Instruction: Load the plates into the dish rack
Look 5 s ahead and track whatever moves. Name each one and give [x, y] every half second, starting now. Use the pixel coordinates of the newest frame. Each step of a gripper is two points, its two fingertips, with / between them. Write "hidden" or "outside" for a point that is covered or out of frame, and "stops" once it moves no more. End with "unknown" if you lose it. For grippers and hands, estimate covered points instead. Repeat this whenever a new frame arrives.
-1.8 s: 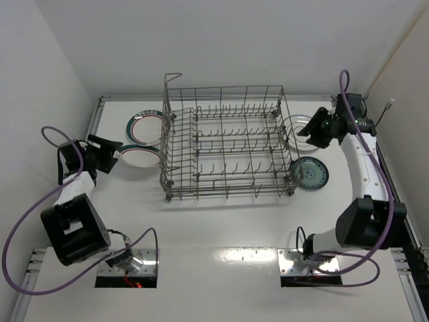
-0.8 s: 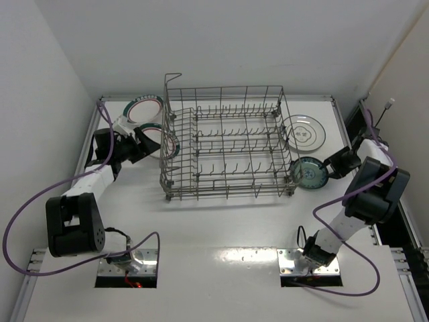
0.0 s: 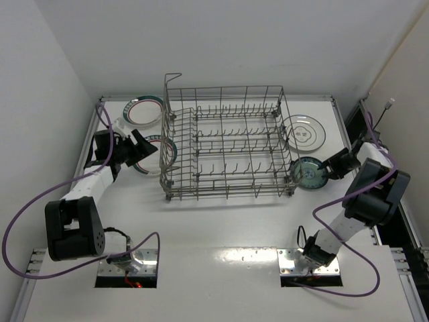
white plate with thin dark rings: [303, 133] [303, 133] [303, 133] [303, 133] [303, 132] [302, 132] [302, 128] [304, 127] [310, 117] [312, 106] [301, 117]
robot's right gripper: [319, 170]/[322, 174] [318, 164]/[320, 167] [316, 146]/[318, 150] [319, 139]/[321, 144] [317, 148]/[319, 152] [316, 147]/[316, 147] [319, 138]/[319, 139] [317, 141]/[317, 141] [327, 121]/[327, 121] [335, 105]/[335, 105] [323, 116]/[323, 116]

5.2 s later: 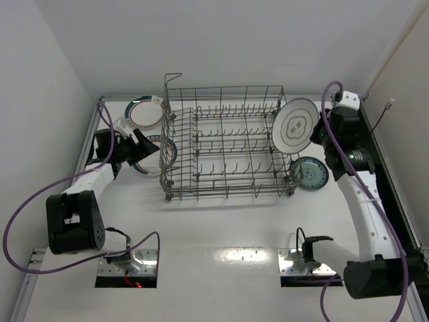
white plate with thin dark rings: [295, 126] [287, 137] [280, 146] [276, 149] stops
small blue patterned plate: [309, 173] [309, 173] [309, 173] [309, 173] [309, 173] [309, 173] [309, 172] [308, 170] [310, 166] [314, 154] [323, 124]
robot's right gripper: [316, 128]/[316, 128] [308, 141]/[308, 141] [294, 137]/[294, 137] [291, 136]/[292, 136] [316, 131]/[326, 134] [323, 173]/[332, 182] [316, 187]/[321, 195] [322, 183]/[322, 184] [323, 176]/[323, 176] [327, 162]/[327, 162] [338, 133]/[338, 133]

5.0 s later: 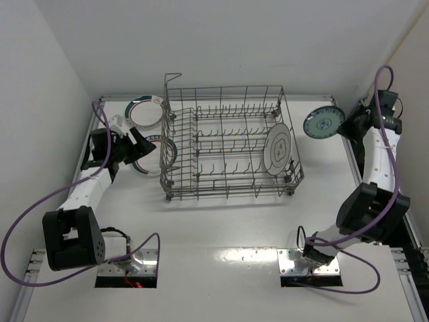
small blue patterned plate: [324, 122] [293, 105] [272, 125] [265, 140] [267, 132] [268, 137] [264, 155] stops
robot's left gripper: [144, 152]/[155, 146] [144, 152]/[155, 146] [144, 152]/[155, 147] [144, 152]/[155, 147] [144, 153]/[155, 147] [144, 153]/[155, 147] [144, 153]/[155, 147] [141, 155]/[153, 148] [128, 166]/[141, 153] [138, 172]/[144, 160] [141, 169]/[141, 169]
robot's right gripper: [338, 130]/[338, 130] [310, 110]/[310, 110] [287, 127]/[287, 127] [280, 135]/[280, 135] [279, 132]/[279, 132] [283, 132]/[283, 132] [271, 146]/[271, 146] [268, 141]/[272, 140] [273, 126]/[278, 125] [275, 134]/[281, 133] [281, 135]/[287, 134]

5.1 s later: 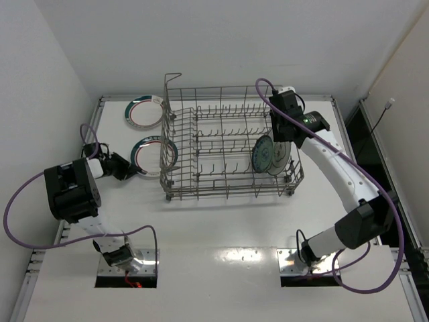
white plate with green and red rim: [154, 156] [128, 143] [129, 91] [181, 87] [222, 102] [241, 113] [257, 128] [259, 133] [264, 132] [256, 145] [256, 148]
robot's left gripper: [140, 170]/[140, 170] [115, 159]/[115, 159] [115, 105]/[115, 105] [160, 102]/[160, 102] [200, 115]/[200, 115] [162, 114]/[174, 107] [128, 146]/[140, 135] stops
robot's right gripper: [281, 135]/[287, 134] [278, 135]/[284, 134] [263, 122]/[274, 121] [236, 123]/[241, 123] [234, 117]/[237, 116] [258, 114]/[259, 114] [264, 140]/[265, 140] [267, 138]/[268, 138] [270, 143]/[272, 143] [260, 154]/[261, 154] [254, 148]/[263, 147]

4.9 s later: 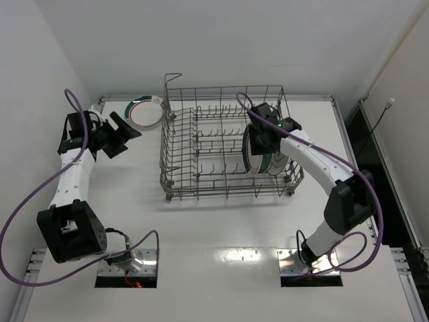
white plate with green and red rim: [146, 112] [146, 112] [146, 112] [145, 113] [142, 116] [145, 83] [187, 93] [217, 116] [249, 121] [250, 141] [245, 147]
robot's left gripper: [128, 146]/[140, 134] [131, 144]/[138, 130] [137, 136]/[141, 123] [141, 125]/[142, 121] [137, 127]/[137, 127] [107, 82]/[107, 82] [161, 102]/[161, 102] [199, 127]/[199, 127] [167, 132]/[174, 125] [146, 135]/[154, 128] [146, 136]/[154, 129]
robot's right gripper: [256, 152]/[262, 151] [255, 138]/[265, 136] [257, 139]/[268, 138] [261, 134]/[272, 133] [264, 133]/[276, 133] [245, 134]/[260, 133] [234, 128]/[243, 125] [235, 128]/[236, 128] [264, 123]/[265, 123] [258, 141]/[259, 141] [249, 148]/[250, 148]

